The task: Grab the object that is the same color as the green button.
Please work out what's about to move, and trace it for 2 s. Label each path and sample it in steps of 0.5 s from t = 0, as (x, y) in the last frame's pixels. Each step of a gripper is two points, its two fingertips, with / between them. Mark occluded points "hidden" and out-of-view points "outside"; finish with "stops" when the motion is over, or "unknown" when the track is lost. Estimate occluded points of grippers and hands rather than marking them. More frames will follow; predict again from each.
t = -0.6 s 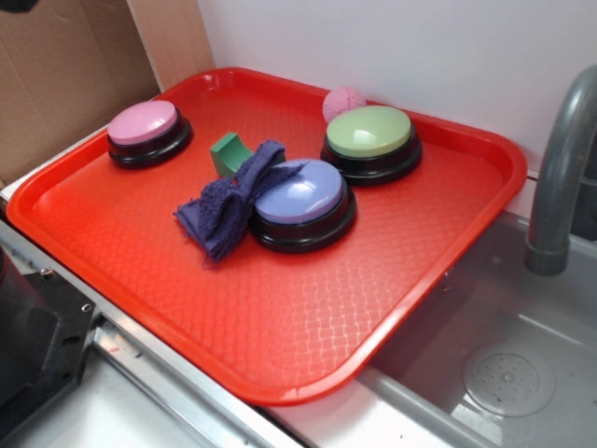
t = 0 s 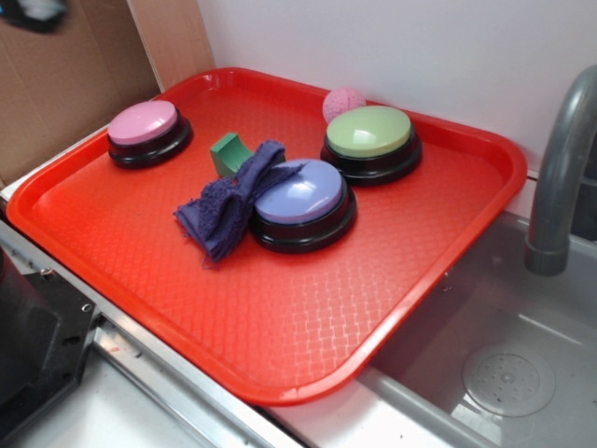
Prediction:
green arch block: (239, 161) (239, 161) (239, 161) (243, 160) (251, 158)
robot's right gripper: (21, 16)/(70, 27) (134, 74)/(189, 83) (184, 130)/(234, 133) (201, 158)/(252, 162) (213, 162)/(249, 162)

